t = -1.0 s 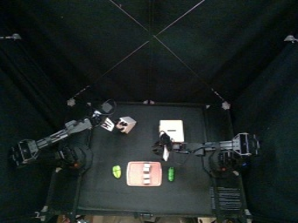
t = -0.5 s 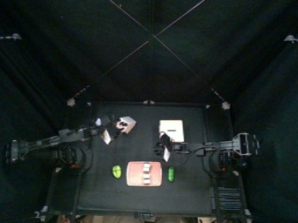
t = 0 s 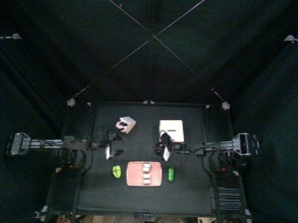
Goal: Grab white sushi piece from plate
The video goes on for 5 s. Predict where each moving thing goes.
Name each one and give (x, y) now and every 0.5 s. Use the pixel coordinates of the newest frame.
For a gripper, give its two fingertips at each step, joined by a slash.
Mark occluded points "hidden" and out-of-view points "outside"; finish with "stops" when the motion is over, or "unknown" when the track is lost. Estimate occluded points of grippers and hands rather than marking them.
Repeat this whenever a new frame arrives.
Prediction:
left gripper: (124, 151)/(125, 140) (132, 160)/(132, 149) (138, 167)/(139, 156) (141, 167)/(142, 158) (145, 168)/(146, 159) (146, 168)/(147, 160) (147, 166)/(147, 161) stops
right gripper: (154, 151)/(155, 147) (155, 155)/(156, 150) (156, 158)/(157, 153) (160, 156)/(160, 152) (163, 155)/(163, 151) stops

